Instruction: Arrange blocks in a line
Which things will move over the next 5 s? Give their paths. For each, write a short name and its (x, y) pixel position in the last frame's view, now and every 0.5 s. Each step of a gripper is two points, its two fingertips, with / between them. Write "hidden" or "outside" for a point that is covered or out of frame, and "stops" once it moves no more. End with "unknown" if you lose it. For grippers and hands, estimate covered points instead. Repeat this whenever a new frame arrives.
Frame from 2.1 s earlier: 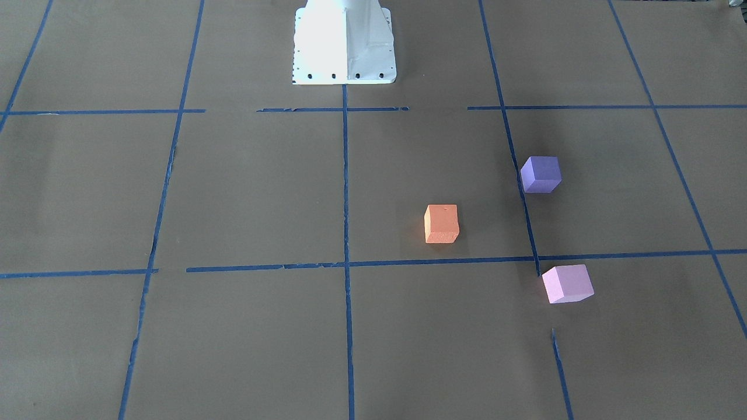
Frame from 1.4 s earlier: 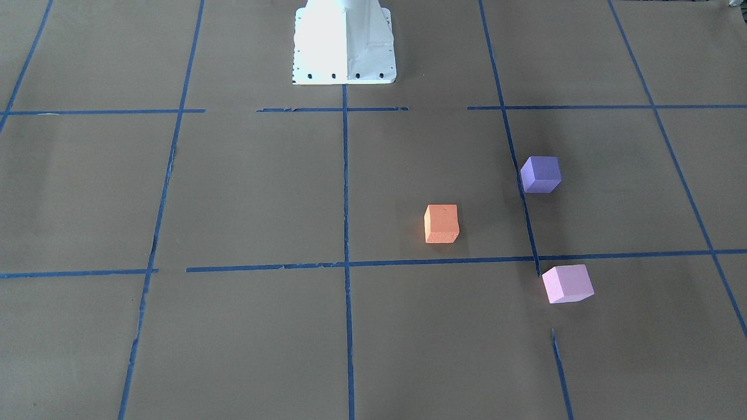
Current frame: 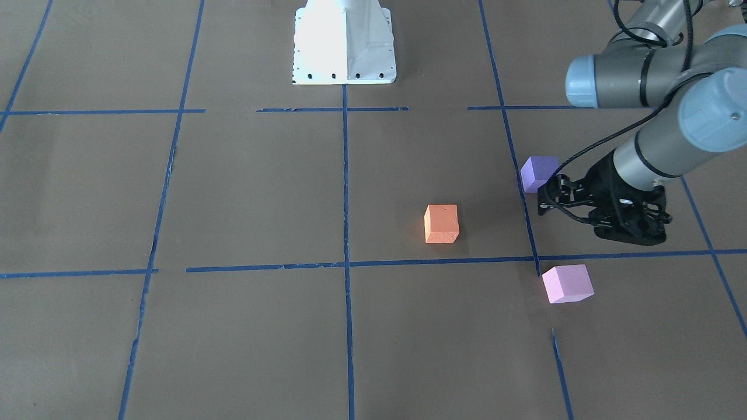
orange block: (441, 224) (441, 224) (441, 224) (441, 224) (441, 224) (441, 224) (446, 225) (490, 230) (534, 235) (565, 230) (576, 227)
robot's left gripper: (591, 219)/(544, 210) (514, 214)/(467, 212) (481, 212)/(437, 212) (466, 216)/(424, 215) (461, 220)/(420, 219) (459, 224)/(420, 223) (449, 224)/(420, 223) (454, 224)/(428, 223) (531, 233)/(505, 231) (589, 227)/(563, 225) (585, 227)/(561, 226)

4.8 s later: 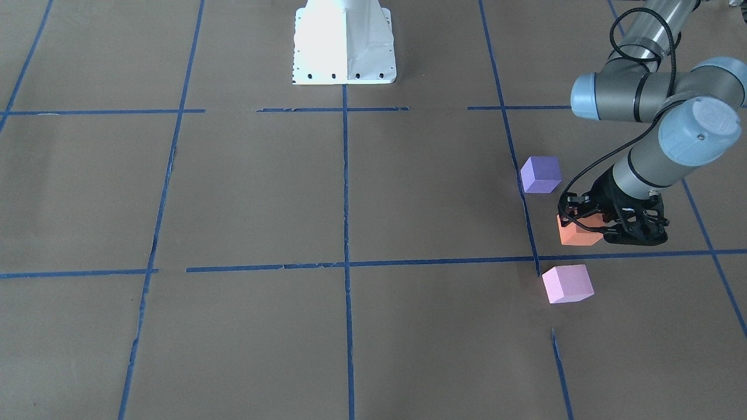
orange block: (580, 226) (571, 227) (562, 228) (557, 229) stops
robot's left gripper: (587, 226)/(562, 224) (578, 228)/(554, 227) (563, 229)/(540, 228) (562, 230)/(539, 229) (563, 229)/(540, 229) (562, 229)/(540, 228) (562, 229)/(540, 228) (560, 229)/(538, 228) (559, 228)/(537, 227) (562, 228)/(534, 227) (568, 227)/(530, 225)

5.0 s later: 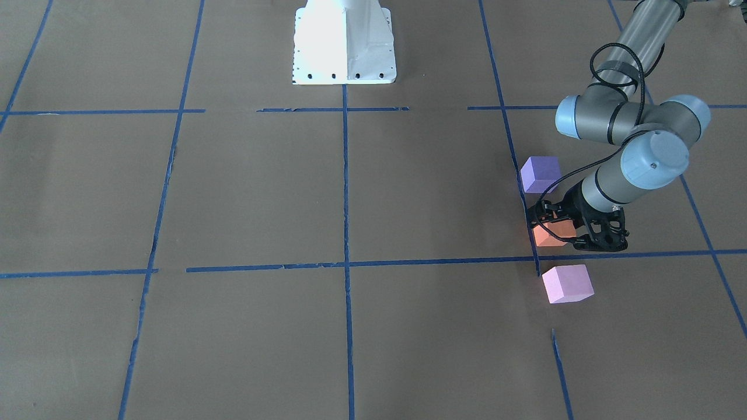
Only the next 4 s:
robot's left gripper: (568, 227)/(530, 225) (601, 208)/(560, 205) (648, 173)/(604, 173) outside/(708, 175) outside outside outside outside outside

